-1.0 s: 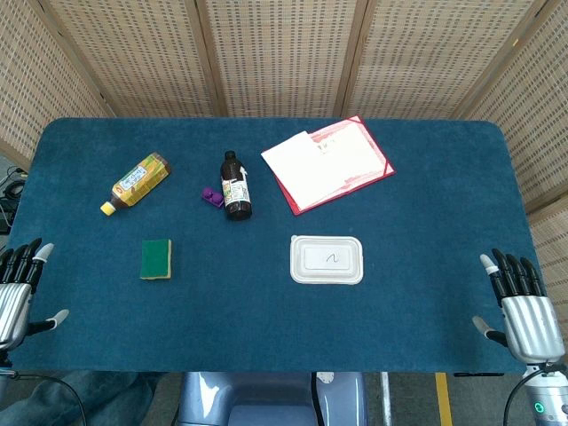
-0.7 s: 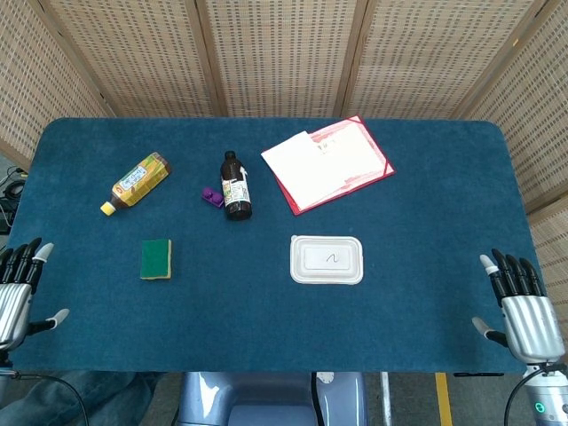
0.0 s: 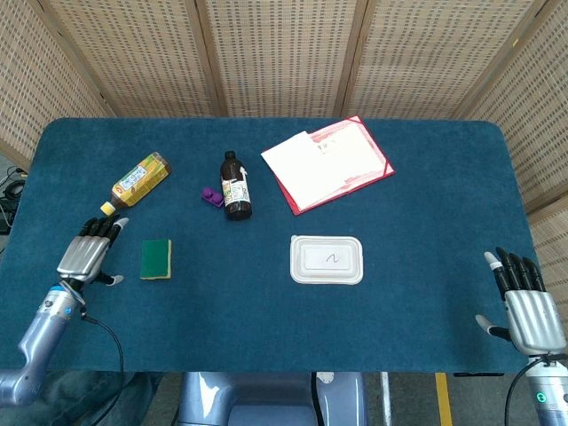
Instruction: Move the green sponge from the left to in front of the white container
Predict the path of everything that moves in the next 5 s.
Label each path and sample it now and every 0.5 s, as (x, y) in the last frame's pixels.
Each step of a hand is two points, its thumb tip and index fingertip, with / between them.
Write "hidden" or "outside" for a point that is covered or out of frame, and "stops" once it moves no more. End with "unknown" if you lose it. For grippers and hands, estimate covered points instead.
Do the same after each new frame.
green sponge: (156, 259) (158, 259) (159, 263) (159, 263) (157, 265) (165, 262) (207, 266) (266, 285) (293, 308) (290, 312) (290, 312)
left robot hand: (122, 278)/(128, 219) (144, 278)/(153, 222) (149, 284)/(161, 229) (149, 285)/(167, 234) (146, 284)/(166, 246) (154, 279)/(174, 240) (193, 281)/(218, 243) (249, 297)/(283, 264) (275, 317)/(318, 289) (249, 307)/(293, 271) (196, 268)/(230, 215)
right robot hand: (477, 316)/(485, 253) (474, 315)/(482, 253) (475, 314)/(484, 252) (476, 314)/(485, 252) (476, 313)/(486, 251) (477, 313)/(487, 251) (481, 311)/(493, 249) (489, 308)/(505, 246) (498, 306)/(516, 245) (497, 307)/(514, 245) (489, 310)/(501, 248)

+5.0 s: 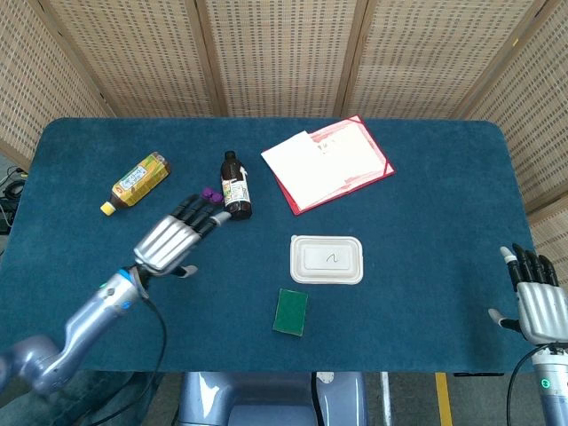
green sponge: (290, 312) (290, 312) (290, 312) (290, 312) hidden (304, 318) (330, 307) (341, 310) (339, 308) (336, 307) (335, 306)
left robot hand: (196, 268)/(230, 215) (90, 293)/(83, 225) (81, 294)/(72, 227) (85, 293)/(76, 226) (87, 292)/(80, 225) (88, 292)/(81, 225) (90, 293)/(85, 226) stops
right robot hand: (489, 310)/(501, 248) (424, 315)/(389, 268) (312, 312)/(307, 309) (283, 321)/(272, 316) (281, 326)/(270, 318) (288, 326)/(280, 317) (317, 287)/(299, 288) (328, 291)/(312, 294) (326, 291)/(309, 293) (321, 293)/(304, 294) (318, 299)/(293, 297)

